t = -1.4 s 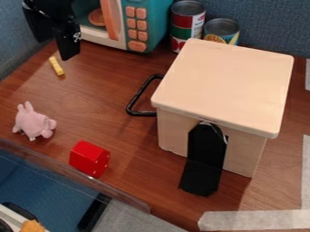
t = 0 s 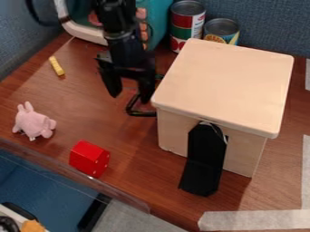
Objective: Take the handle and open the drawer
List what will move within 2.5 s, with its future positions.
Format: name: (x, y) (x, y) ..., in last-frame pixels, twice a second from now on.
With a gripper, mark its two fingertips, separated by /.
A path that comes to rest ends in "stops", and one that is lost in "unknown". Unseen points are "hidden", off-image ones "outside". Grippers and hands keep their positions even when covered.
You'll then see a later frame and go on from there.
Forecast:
wooden drawer with red front and black handle: (201, 105) (201, 105) (183, 100) (154, 92) (148, 90) (147, 90)
black robot gripper: (115, 96)/(145, 103) (124, 104)/(140, 108) (111, 103)/(118, 105) (83, 94)/(90, 96) (78, 92)/(85, 93) (71, 90)/(86, 95)

